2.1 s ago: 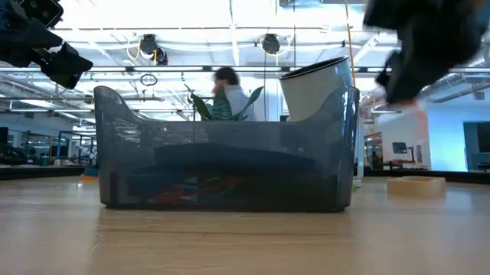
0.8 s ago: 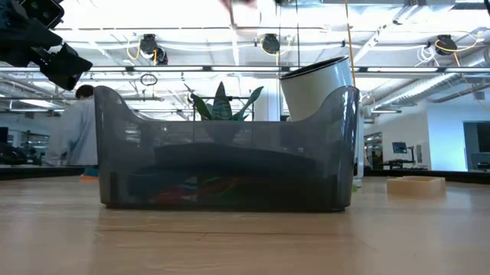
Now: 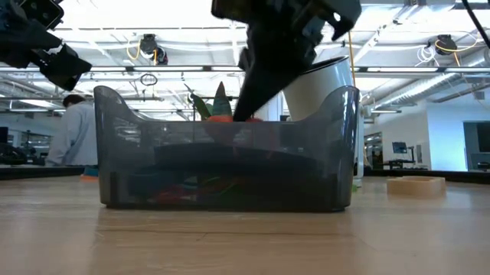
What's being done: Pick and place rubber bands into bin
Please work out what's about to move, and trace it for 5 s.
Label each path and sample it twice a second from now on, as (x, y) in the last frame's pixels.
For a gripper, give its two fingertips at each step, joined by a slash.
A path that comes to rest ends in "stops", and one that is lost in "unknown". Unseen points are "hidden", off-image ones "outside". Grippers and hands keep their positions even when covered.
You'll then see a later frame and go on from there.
red rubber band: (238, 131) (252, 147) (247, 147) stops
robot's right gripper: (252, 110)/(252, 110) (267, 134)/(266, 134) (262, 116)/(257, 119) outside/(274, 8) outside (356, 101)/(346, 103) (347, 137)/(341, 139) (342, 144)/(339, 146) (346, 162)/(344, 162) (353, 152)/(348, 155) (347, 151)/(339, 153)

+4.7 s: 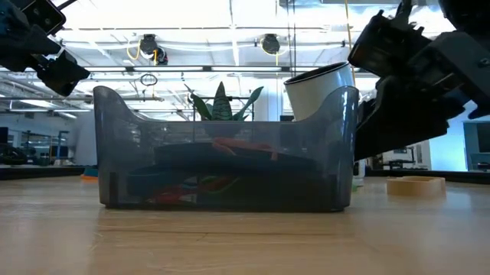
green rubber band: (343, 188) (343, 188) (343, 188) (344, 188) (346, 188) (361, 151) (389, 79) hidden hidden (257, 120) (258, 133)
robot's right gripper: (342, 147)/(338, 150) (343, 154)/(337, 153) (337, 166)/(336, 164) (332, 184)/(334, 182) (338, 192)/(339, 192) (343, 150)/(343, 150) (379, 17)/(379, 18) outside outside (264, 76)/(264, 76) (269, 115)/(269, 115)

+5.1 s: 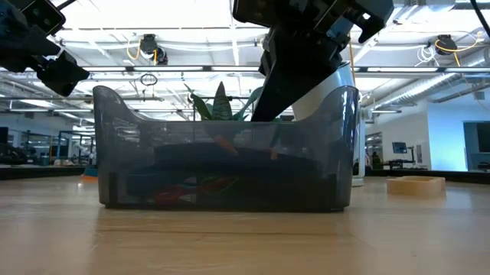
large tan rubber band: (416, 186) (416, 186) (416, 186) (416, 186) (416, 186) (413, 179) (409, 167) (405, 155) (356, 90) (307, 26) (272, 34)
robot's right gripper: (269, 115)/(269, 115) (269, 110)/(265, 115) outside (393, 11)/(374, 26) (431, 145)/(412, 147) (434, 178)/(417, 177) (427, 188)/(425, 188) (392, 127)/(392, 127) outside outside outside

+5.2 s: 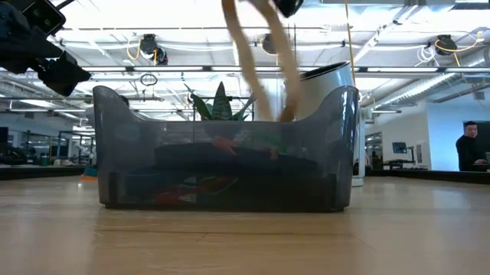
large tan rubber band: (262, 57) (240, 96) (246, 114) (253, 132) (248, 143) (243, 147) stops
robot's left gripper: (89, 75)/(59, 53) (89, 76)/(59, 53) (89, 76)/(59, 53) (89, 76)/(59, 53) (89, 76)/(59, 53) (89, 76)/(59, 53) (86, 84)/(56, 64) stops
robot's right gripper: outside (237, 46)/(237, 46) (249, 92)/(249, 92) (256, 117)/(255, 119) (256, 104)/(255, 114) outside outside outside outside outside outside

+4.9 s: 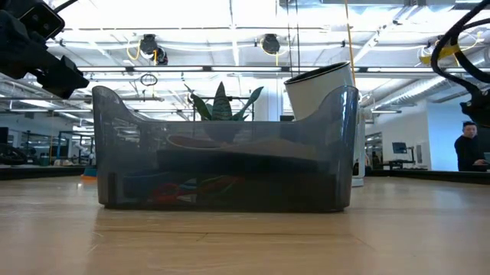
black rubber band: hidden hidden hidden hidden hidden hidden (246, 118) (245, 122) (245, 130) (245, 136) (246, 137)
robot's right gripper: outside outside outside (447, 49)/(447, 49) outside outside (255, 78)/(255, 78) (256, 122)/(256, 122) (255, 121)/(256, 122) (255, 118)/(256, 121) (254, 52)/(254, 64)

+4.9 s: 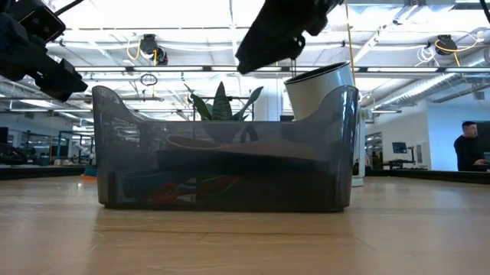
robot's left gripper: (85, 87)/(56, 67) (86, 85)/(58, 63) (88, 78)/(61, 52) (97, 70)/(76, 42) (115, 46)/(103, 18) (147, 20)/(142, 2) (152, 88)/(144, 83) (137, 148)/(128, 149) (134, 173)/(128, 176) (125, 188)/(124, 188) (147, 138)/(147, 138)
robot's right gripper: (253, 59)/(254, 70) (274, 4)/(271, 20) outside outside outside outside outside outside/(398, 3) stops

